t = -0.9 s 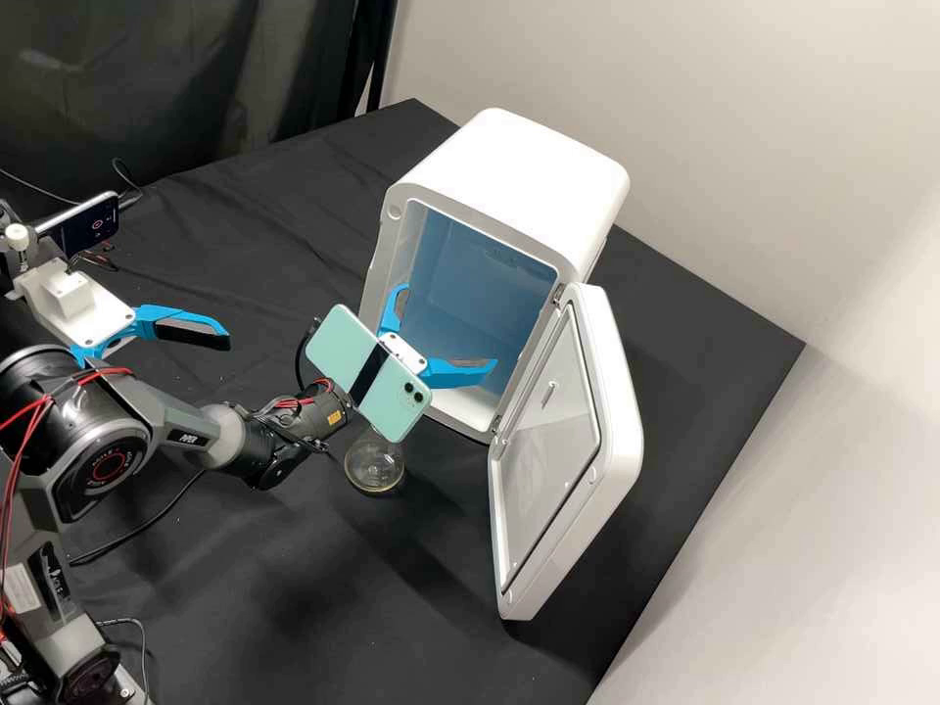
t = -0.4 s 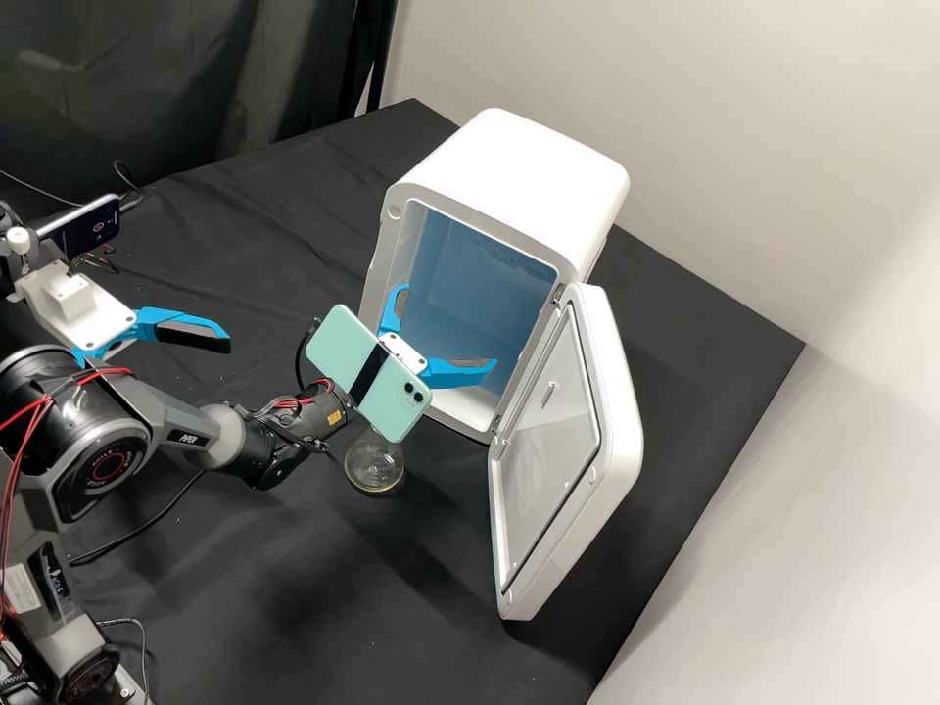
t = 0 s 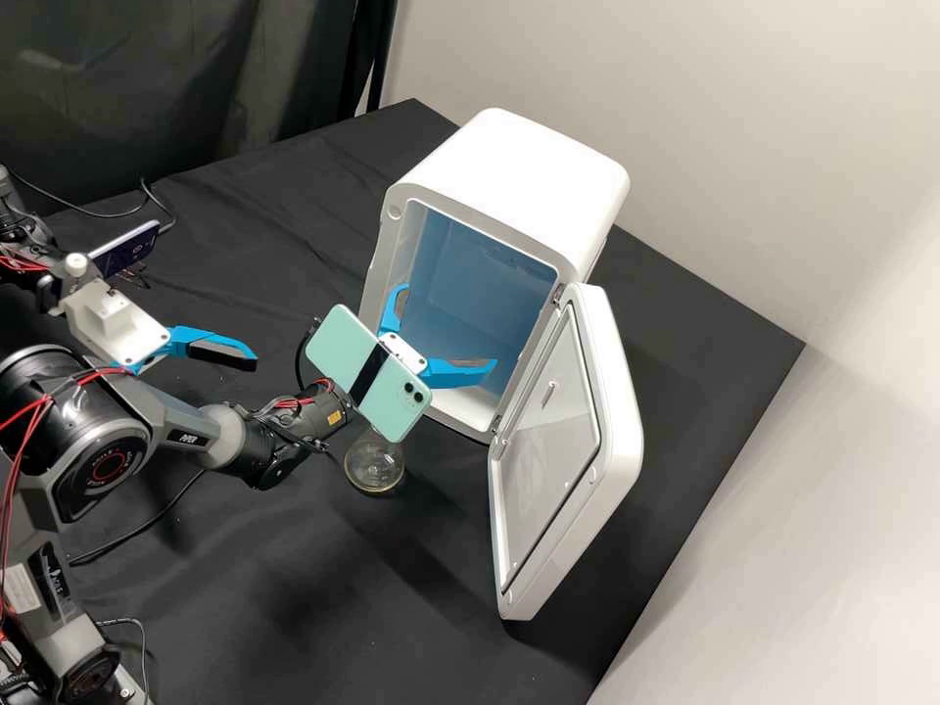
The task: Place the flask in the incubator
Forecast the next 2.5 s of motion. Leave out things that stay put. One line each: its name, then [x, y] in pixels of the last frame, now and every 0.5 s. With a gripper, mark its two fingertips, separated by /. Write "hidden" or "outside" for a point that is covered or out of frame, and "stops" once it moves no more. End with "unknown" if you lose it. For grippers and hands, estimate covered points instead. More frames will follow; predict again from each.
robot's left gripper: [148, 426]/[246, 352] [199, 389]/[273, 314] [164, 434]/[254, 359] [197, 426]/[273, 351] [229, 405]/[290, 330] [234, 400]/[293, 326]

